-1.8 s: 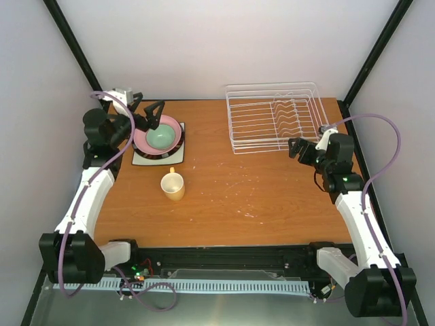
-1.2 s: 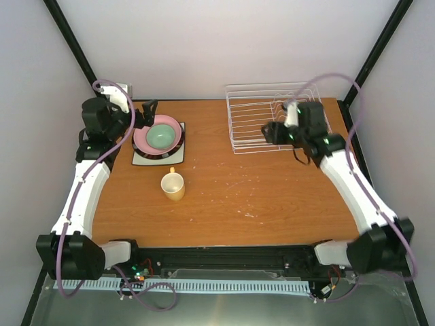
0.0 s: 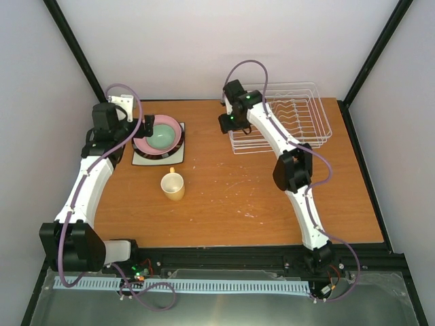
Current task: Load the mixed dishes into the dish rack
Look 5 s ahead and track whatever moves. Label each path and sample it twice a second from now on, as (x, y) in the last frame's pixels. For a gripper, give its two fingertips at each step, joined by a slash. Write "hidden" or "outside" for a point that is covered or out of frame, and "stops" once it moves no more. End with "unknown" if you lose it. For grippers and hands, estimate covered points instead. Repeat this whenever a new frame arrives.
white wire dish rack: (276, 118) (276, 118) (265, 132) (278, 149) (283, 153) (285, 154) (285, 154) (285, 154) (285, 154) (287, 154) (285, 149)
robot's left gripper: (129, 115)/(154, 117) (129, 117)/(154, 119) (130, 118)/(155, 120) (147, 128)/(167, 130) (150, 130)/(168, 132) (147, 125)/(167, 127) (148, 124)/(169, 128) (146, 124)/(167, 129) stops
robot's right gripper: (222, 131)/(235, 128) (230, 136)/(230, 136) (234, 168)/(234, 168) (253, 190)/(254, 190) (249, 201)/(267, 196) (265, 149)/(278, 153) (292, 169)/(299, 181) (291, 183)/(297, 196) (293, 180)/(297, 193) (293, 187)/(293, 188) (294, 180)/(294, 180)

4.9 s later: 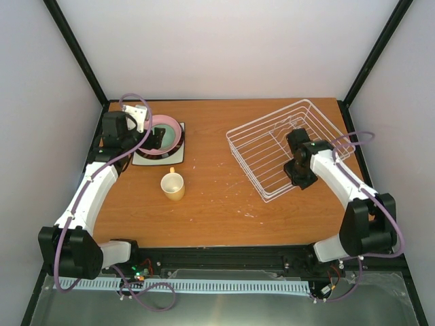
white wire dish rack: (289, 149) (256, 143) (263, 147) (268, 149) (268, 148) (265, 149) (265, 149) (265, 149) (267, 148) (270, 148) (273, 148)
robot's left gripper: (143, 126)/(165, 130) (142, 126)/(164, 130) (142, 126)/(164, 131) (141, 126)/(163, 130) (140, 127)/(162, 131) (142, 127)/(163, 131) (143, 127)/(165, 131) (123, 121)/(149, 122) (122, 124)/(148, 124) stops
robot's right gripper: (295, 181)/(295, 181) (287, 166)/(287, 166) (301, 169)/(301, 169) (313, 162)/(314, 162) (311, 154)/(312, 153) (302, 150)/(315, 143) (268, 120)/(273, 119) (208, 149)/(208, 149) (213, 136)/(213, 136) (225, 123)/(226, 123) (218, 116)/(227, 112)

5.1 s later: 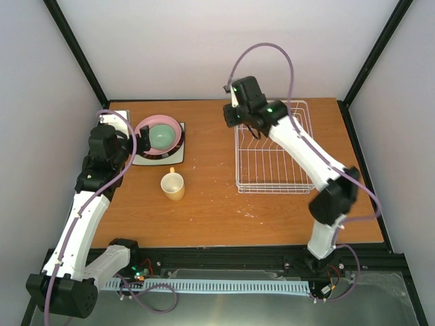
pale green bowl: (160, 137) (160, 137) (160, 137) (160, 137) (160, 137) (160, 137) (161, 137) (161, 137) (162, 137) (167, 123) (201, 137)
robot's left gripper: (122, 128)/(148, 127) (123, 130)/(149, 130) (123, 133)/(149, 133) (128, 137)/(153, 137) (129, 143)/(152, 142) (129, 132)/(144, 130) (138, 140)/(151, 138) (145, 139)/(152, 138) (151, 139)/(151, 139) (157, 124)/(157, 124) (195, 128)/(195, 128)
robot's right gripper: (226, 113)/(234, 110) (244, 167)/(248, 166) (242, 180)/(246, 179) (236, 180)/(239, 179) (239, 176)/(249, 172) (255, 140)/(268, 139) (255, 137)/(267, 135) (255, 136)/(267, 134) (255, 135)/(267, 133) (252, 134)/(267, 132) (242, 138)/(250, 139)

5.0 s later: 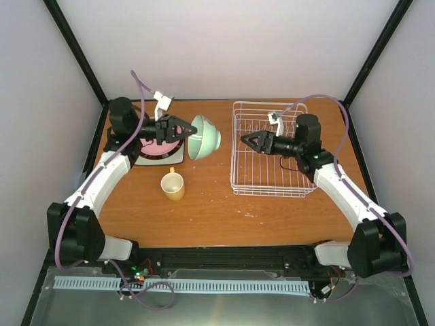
pale green bowl: (203, 138) (209, 141) (213, 139) (215, 139) (216, 138) (215, 138) (214, 135) (219, 133) (226, 132) (242, 132) (258, 133)
robot's left gripper: (196, 129)/(196, 129) (205, 132)/(205, 132) (208, 130)/(208, 131) (211, 131)/(211, 131) (213, 131)/(213, 131) (212, 130)/(212, 131) (216, 129)/(215, 130) (219, 125)/(217, 127) (223, 120)/(221, 121) (223, 101)/(223, 103) (189, 94)/(194, 95)
robot's right gripper: (242, 138)/(249, 139) (244, 138)/(239, 140) (240, 139)/(232, 146) (232, 138)/(225, 145) (229, 139)/(222, 145) (228, 139)/(223, 144) (226, 137)/(221, 143) (234, 133)/(229, 139) (238, 132)/(234, 138) (255, 133)/(252, 139) (267, 134)/(272, 135)

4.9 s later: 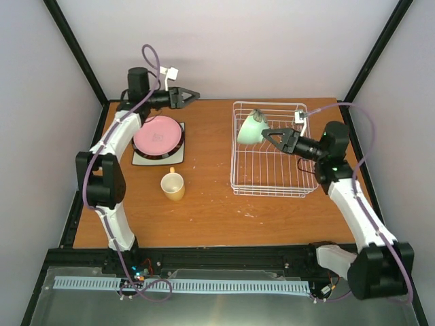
pale green bowl: (252, 128) (283, 152) (285, 168) (282, 174) (282, 175) (282, 177) (282, 179) (282, 181) (282, 181) (282, 182) (283, 185)
yellow mug: (173, 185) (173, 185) (173, 185) (173, 185) (173, 185) (173, 185) (173, 185) (173, 185) (173, 183) (176, 167) (175, 145)
robot's left gripper: (196, 95)/(200, 96) (173, 99)/(182, 102) (167, 122)/(176, 125) (157, 119)/(169, 126) (150, 126)/(167, 139) (148, 143)/(164, 153) (147, 169)/(161, 178) (156, 181)/(167, 188) (167, 183)/(168, 183) (162, 149)/(162, 150) (169, 145)/(169, 146)
robot's right gripper: (263, 132)/(266, 134) (289, 153)/(302, 156) (283, 164)/(297, 164) (277, 168)/(290, 168) (276, 167)/(290, 166) (277, 152)/(296, 150) (243, 143)/(261, 137) (243, 143)/(260, 136) (244, 141)/(262, 135) (238, 140)/(254, 135) (226, 127)/(234, 131)

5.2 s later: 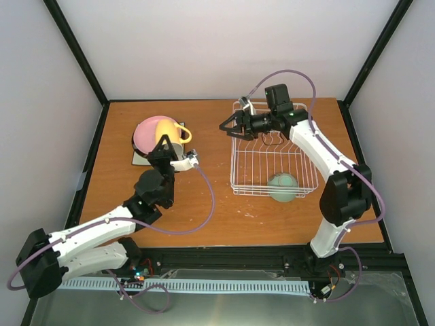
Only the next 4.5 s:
yellow mug: (170, 138) (184, 131) (186, 133) (181, 132) (182, 131) (203, 113) (239, 120) (256, 140) (254, 156) (251, 162)
robot's left gripper: (166, 136)/(166, 136) (183, 136)/(183, 136) (185, 136)/(185, 136) (179, 136)/(180, 136) (175, 134)/(178, 137) (152, 127)/(163, 132) (122, 139)/(133, 142) (135, 141)/(147, 143) (154, 130)/(163, 132) (163, 132)/(170, 133)
robot's right gripper: (220, 128)/(227, 134) (211, 115)/(214, 122) (201, 122)/(204, 129) (192, 131)/(193, 132) (193, 131)/(193, 132) (214, 111)/(215, 111) (249, 122)/(251, 122) (263, 151)/(265, 150) (260, 161)/(261, 160) (256, 166)/(258, 166)

